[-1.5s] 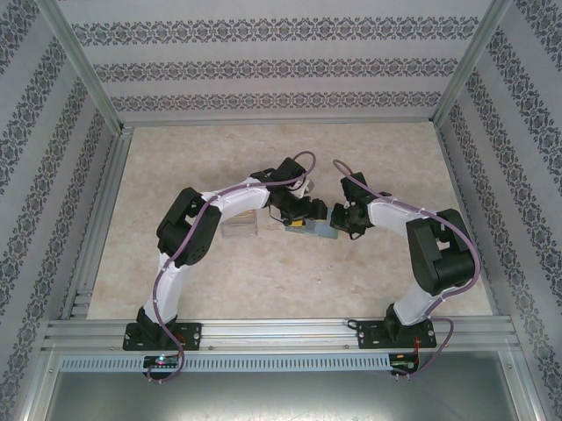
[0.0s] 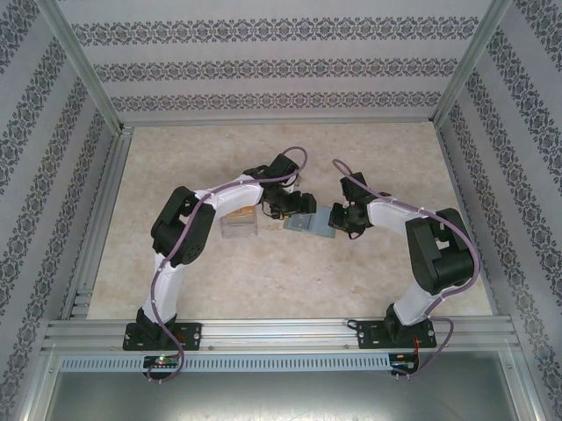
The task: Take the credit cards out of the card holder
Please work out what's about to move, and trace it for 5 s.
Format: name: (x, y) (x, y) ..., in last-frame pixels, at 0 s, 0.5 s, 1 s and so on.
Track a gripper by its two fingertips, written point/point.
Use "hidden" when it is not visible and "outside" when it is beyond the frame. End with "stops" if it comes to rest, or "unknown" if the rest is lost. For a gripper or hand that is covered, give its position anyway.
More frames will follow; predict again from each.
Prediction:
black credit card: (300, 218) (303, 217) (305, 217) (307, 215) (310, 213) (315, 214) (320, 217) (317, 217) stops
robot's left gripper: (291, 215)/(312, 212) (295, 217)/(316, 214) (299, 220)/(322, 217) (304, 214)/(327, 210) (310, 213)/(332, 209) (316, 213)/(337, 208) (314, 217)/(335, 211) (288, 215)/(309, 209) (294, 214)/(300, 212) (291, 206)/(292, 206) (286, 217)/(288, 216)
robot's right gripper: (333, 224)/(338, 226) (333, 224)/(338, 226) (333, 224)/(337, 226) (333, 224)/(337, 226) (333, 224)/(338, 226) (333, 224)/(338, 226) (333, 223)/(337, 226) (325, 220)/(330, 223) (317, 211)/(323, 215) (317, 217)/(326, 222) (316, 219)/(326, 225)

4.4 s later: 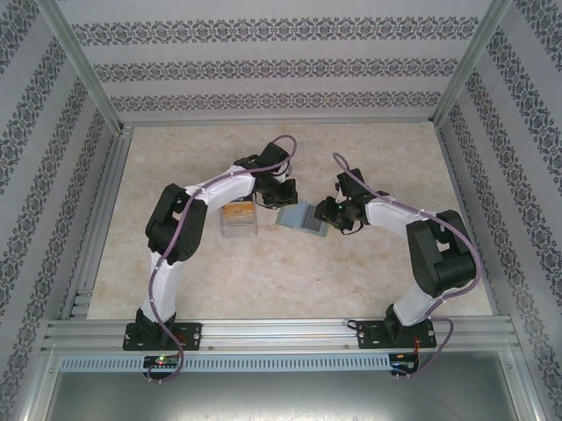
black credit card: (313, 218) (313, 218) (313, 218) (311, 217) (310, 215) (301, 211) (297, 213) (297, 213) (297, 213) (296, 213) (302, 213)
robot's left gripper: (293, 204)/(295, 204) (286, 217)/(287, 216) (288, 218)/(289, 217) (288, 218)/(289, 217) (288, 218)/(290, 218) (286, 217)/(288, 217) (284, 207)/(286, 206) (285, 214)/(287, 213) stops
robot's right gripper: (317, 216)/(326, 221) (316, 219)/(326, 225) (315, 218)/(326, 223) (314, 219)/(324, 224) (308, 214)/(318, 218) (295, 198)/(303, 204) (302, 200)/(309, 206) (306, 208)/(312, 213) (304, 214)/(309, 218) (303, 214)/(306, 216) (305, 214)/(306, 214)

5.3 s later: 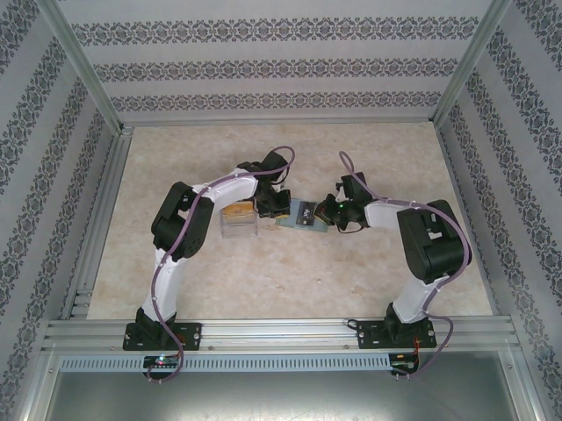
black credit card: (306, 213) (306, 213) (306, 213) (306, 213) (313, 210) (325, 197) (281, 195) (237, 193) hidden hidden hidden
robot's left gripper: (285, 216)/(286, 216) (285, 216)/(286, 216) (285, 216)/(286, 216) (285, 217)/(286, 216) (285, 217)/(286, 216) (282, 199)/(298, 195) (203, 163)/(231, 147) (157, 192)/(185, 171) (148, 204)/(177, 183) stops
robot's right gripper: (315, 214)/(316, 215) (321, 210)/(321, 210) (313, 212)/(313, 212) (308, 213)/(311, 215) (316, 211)/(316, 211) (327, 200)/(327, 200) (290, 173)/(291, 173) (242, 184)/(242, 183) (241, 198)/(241, 198) stops

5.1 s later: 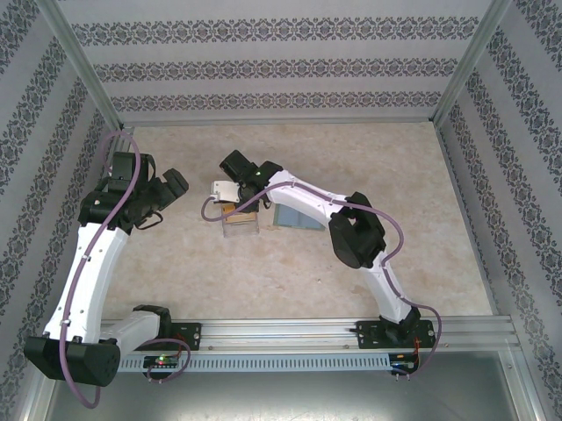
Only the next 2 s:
robot's left gripper: (151, 206)/(179, 185) (152, 207)/(181, 187) (154, 209)/(183, 189) (159, 204)/(188, 185) (156, 209)/(185, 197)
robot's right gripper: (242, 201)/(242, 199) (243, 195)/(243, 188) (244, 192)/(245, 185) (261, 173)/(274, 156) (350, 181)/(384, 178)

